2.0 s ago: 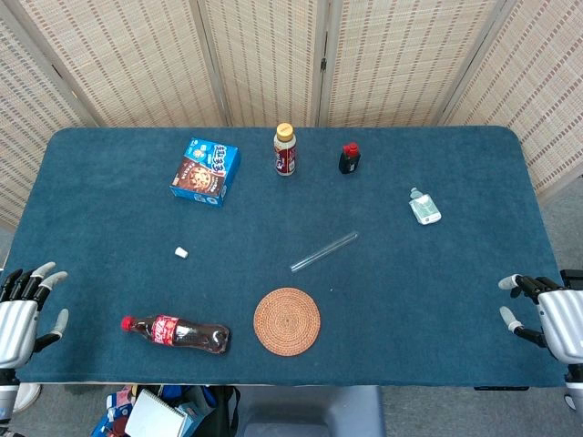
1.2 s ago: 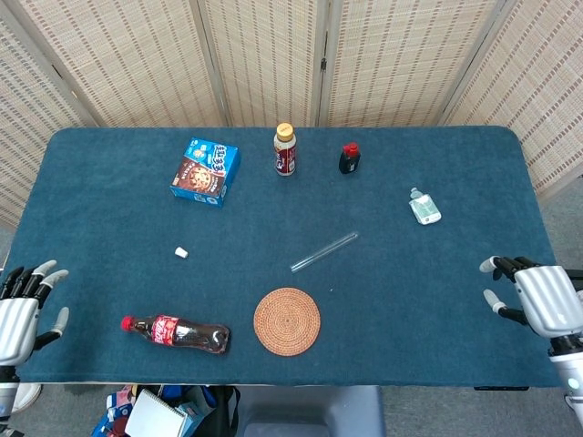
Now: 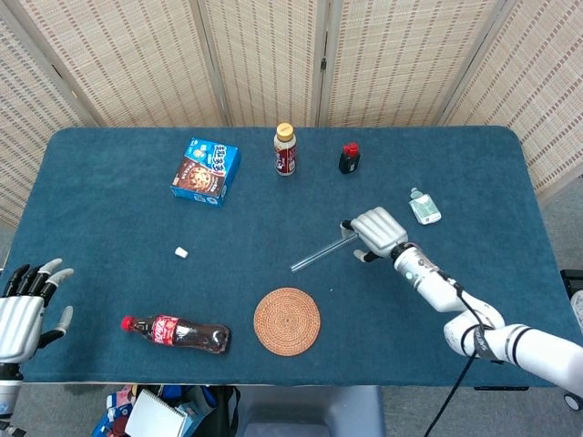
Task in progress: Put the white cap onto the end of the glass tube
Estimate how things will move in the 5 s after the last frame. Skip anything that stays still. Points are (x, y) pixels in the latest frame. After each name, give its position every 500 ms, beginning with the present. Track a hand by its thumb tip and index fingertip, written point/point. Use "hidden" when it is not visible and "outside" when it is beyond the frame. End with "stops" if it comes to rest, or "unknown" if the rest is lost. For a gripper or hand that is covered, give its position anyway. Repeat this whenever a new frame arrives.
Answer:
clear glass tube: (324, 251) (324, 251) (324, 251) (324, 251) (324, 252) (324, 248) (342, 234) (399, 226) (418, 238) (423, 241) (427, 242)
left robot hand: (70, 308)/(72, 271) (67, 308)/(69, 271) (62, 309)/(63, 272) (61, 310)/(62, 273) (61, 312)/(62, 275) (61, 309)/(63, 271) (80, 282)/(85, 247) (118, 259)/(129, 234) (151, 255)/(160, 243) (162, 256)/(170, 246) (171, 260)/(178, 250)
right robot hand: (356, 253)/(344, 236) (336, 260)/(325, 244) (329, 259)/(319, 244) (328, 256)/(321, 246) (327, 256)/(320, 247) (327, 252)/(320, 244) (346, 239)/(340, 228) (406, 232)/(402, 218) (425, 244)/(421, 231) (429, 247)/(425, 234) (433, 249)/(429, 236)

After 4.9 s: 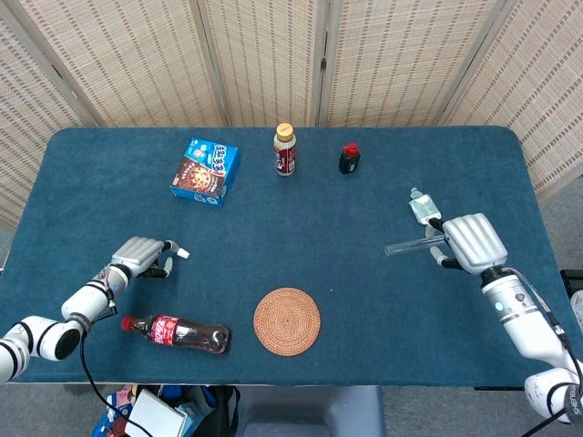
white cap: (183, 253) (191, 257) (192, 257) (192, 257) (192, 257) (192, 257) (192, 257) (192, 257) (192, 255) (191, 243) (202, 227)
clear glass tube: (426, 242) (430, 242) (432, 242) (434, 243) (434, 244) (435, 244) (435, 245) (437, 245) (438, 244) (425, 243) (376, 242)
left robot hand: (169, 259)/(177, 249) (179, 264)/(189, 253) (179, 259)/(190, 242) (171, 259)/(186, 224) (180, 262)/(190, 237) (187, 263)/(193, 246) (189, 262)/(194, 249) (191, 262)/(195, 250) (191, 260)/(195, 249) (189, 248)/(193, 236) (198, 232)/(202, 220)
right robot hand: (433, 249)/(429, 236) (435, 249)/(432, 236) (438, 249)/(435, 236) (439, 249)/(435, 237) (439, 250)/(435, 237) (439, 251)/(436, 238) (440, 252)/(437, 238) (441, 252)/(438, 239) (442, 252)/(440, 239) (429, 250)/(425, 237) (379, 249)/(375, 235)

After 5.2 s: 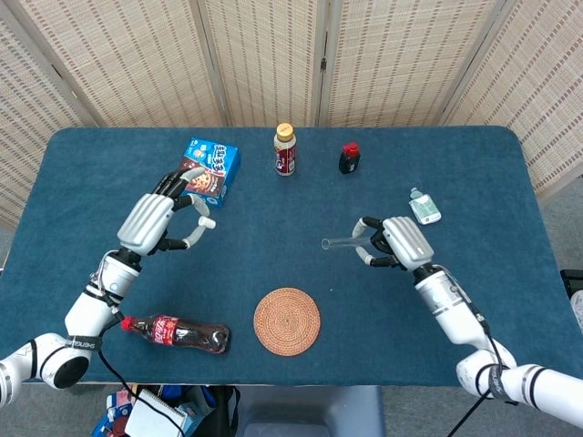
white cap: (207, 222) (236, 227) (258, 230) (268, 231) (272, 233) (276, 235) (277, 236) (276, 236) (273, 234) stops
clear glass tube: (357, 241) (315, 241) (304, 240) (302, 240) (304, 241) (305, 242) (305, 242) (304, 242) (302, 240) (300, 239) (295, 238)
left robot hand: (202, 228)/(207, 215) (230, 233)/(236, 220) (254, 236)/(259, 223) (264, 236)/(268, 224) (268, 238)/(273, 226) (271, 240)/(276, 227) (271, 241)/(276, 229) (271, 241)/(275, 229) (267, 239)/(273, 228) stops
right robot hand: (359, 249)/(355, 235) (317, 248)/(313, 235) (304, 246)/(301, 233) (302, 247)/(299, 235) (304, 247)/(301, 234) (304, 248)/(301, 235) (305, 249)/(301, 236) (303, 248)/(300, 236) (302, 246)/(300, 235) (301, 245)/(299, 234) (297, 244)/(295, 233)

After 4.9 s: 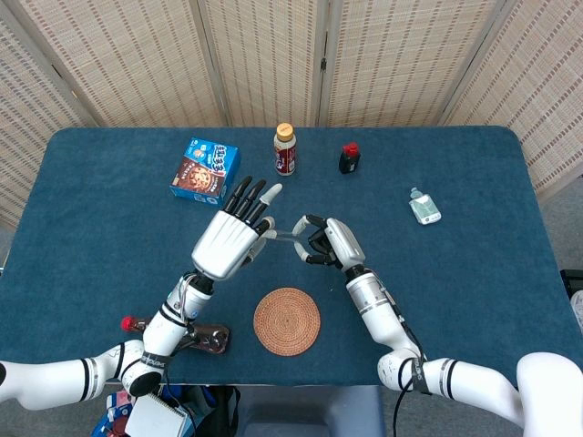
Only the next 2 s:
white cap: (269, 234) (271, 235) (289, 229) (282, 242) (275, 255)
clear glass tube: (295, 239) (293, 238) (310, 239) (313, 240) (305, 251)
left robot hand: (265, 239)/(271, 227) (267, 239)/(273, 228) (254, 237)/(274, 193) (210, 226)/(223, 179) (183, 225)/(192, 178)
right robot hand: (297, 244)/(295, 233) (295, 242)/(292, 233) (305, 244)/(303, 233) (314, 247)/(312, 238) (308, 256)/(306, 247)

